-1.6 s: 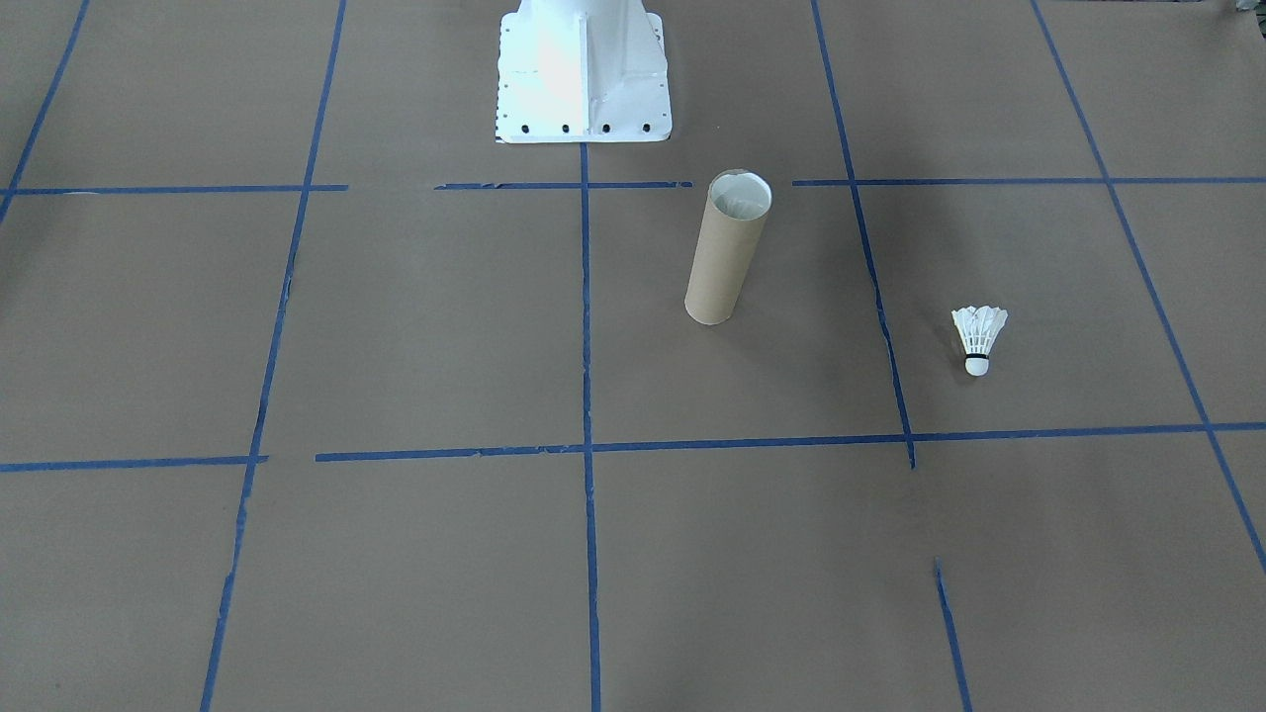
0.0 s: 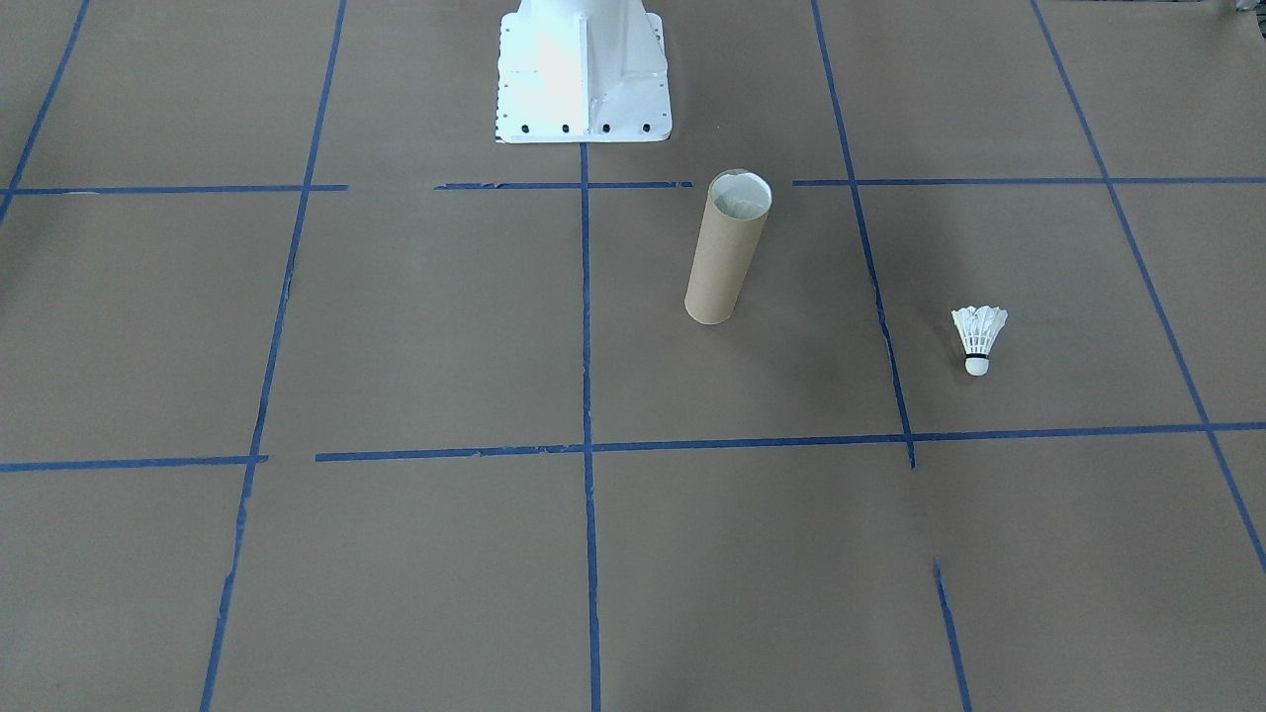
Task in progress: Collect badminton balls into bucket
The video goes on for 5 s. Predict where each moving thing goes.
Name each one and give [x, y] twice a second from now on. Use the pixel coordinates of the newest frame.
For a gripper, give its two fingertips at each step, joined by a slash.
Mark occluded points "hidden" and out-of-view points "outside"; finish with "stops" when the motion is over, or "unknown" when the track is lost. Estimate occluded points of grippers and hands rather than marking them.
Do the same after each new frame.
white feather shuttlecock: [977, 336] [977, 336] [977, 336] [977, 336] [977, 336] [977, 336] [975, 332] [971, 326] [966, 309] [966, 282] [984, 247]
black robot gripper: outside outside outside [1041, 292]/[1051, 299] [1020, 299]/[1032, 309] [999, 306]/[1014, 320] [987, 307]/[1001, 319] [981, 305]/[991, 311] [974, 288]/[981, 292] [970, 261]/[976, 264] [982, 226]/[990, 227]

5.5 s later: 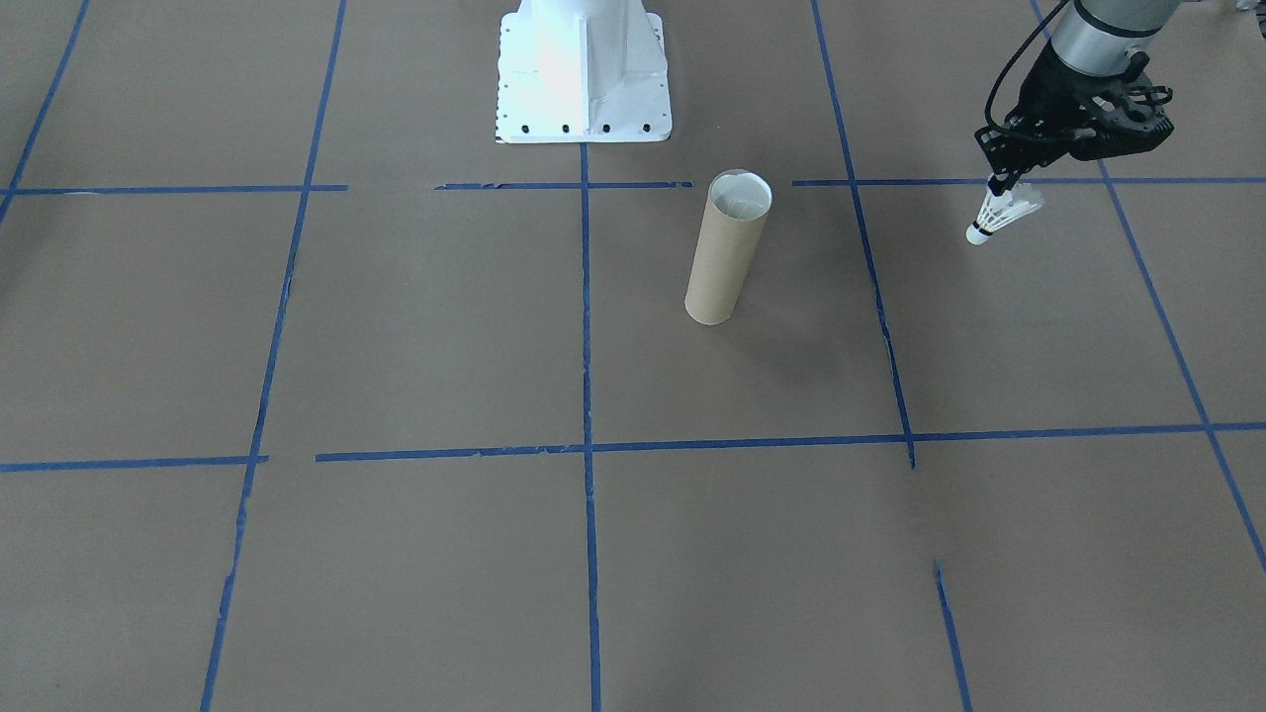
white feather shuttlecock: [1003, 212] [958, 189] [913, 167] [866, 156] [817, 160] [768, 164] [753, 179] [742, 196] stops
black robot gripper: [995, 190]/[1003, 190] [942, 171]/[951, 170] [889, 153]/[899, 149] [838, 146]/[848, 141] [789, 153]/[800, 147] [740, 160]/[752, 154] [793, 187]/[846, 180] [855, 217]/[954, 208] outside outside outside

